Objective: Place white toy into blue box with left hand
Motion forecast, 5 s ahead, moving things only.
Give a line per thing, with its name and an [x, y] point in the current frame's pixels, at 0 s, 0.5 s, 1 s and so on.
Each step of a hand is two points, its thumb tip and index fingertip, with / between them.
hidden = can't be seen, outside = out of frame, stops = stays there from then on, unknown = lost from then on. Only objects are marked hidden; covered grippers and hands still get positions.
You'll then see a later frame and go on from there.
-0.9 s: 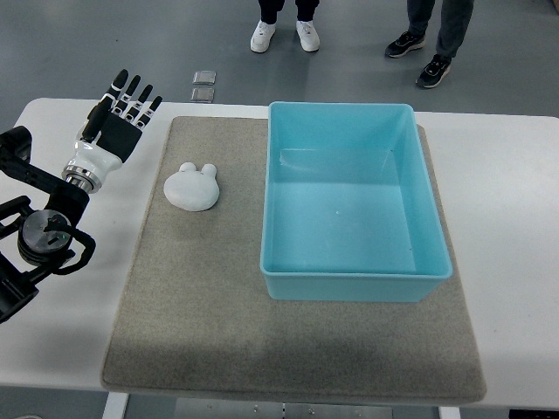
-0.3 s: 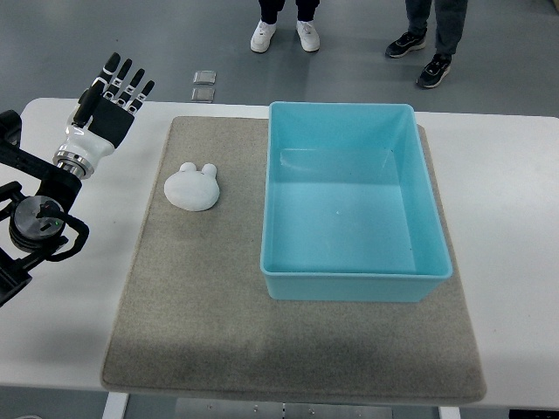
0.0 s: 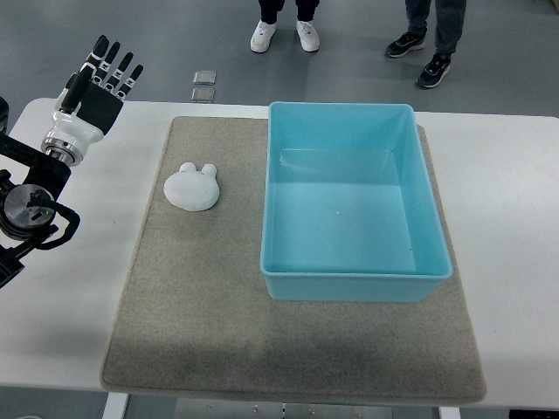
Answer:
white bunny plush toy: [191, 188] [191, 188] [191, 188] [191, 188] [191, 188] [191, 188] [191, 188] [192, 186] [190, 163] [233, 127] [317, 203]
black and white robot hand: [87, 70]/[104, 38] [124, 55]/[115, 37] [141, 89]/[129, 40] [150, 158]/[165, 80] [161, 186]/[186, 119] [173, 215]/[207, 158] [174, 211]/[204, 168] [177, 203]/[201, 171] [178, 173]/[195, 148] [221, 135]/[239, 109] [303, 208]/[328, 186]

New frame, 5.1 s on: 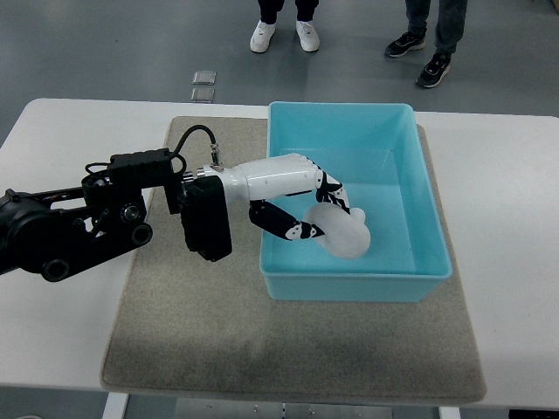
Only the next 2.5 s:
white bunny plush toy: [338, 229] [355, 237] [351, 238] stops
black and white robot hand: [323, 233]/[349, 213] [320, 253]/[370, 195] [316, 234]/[353, 148] [262, 99]/[249, 22] [122, 31]/[113, 4] [50, 66]/[66, 31]

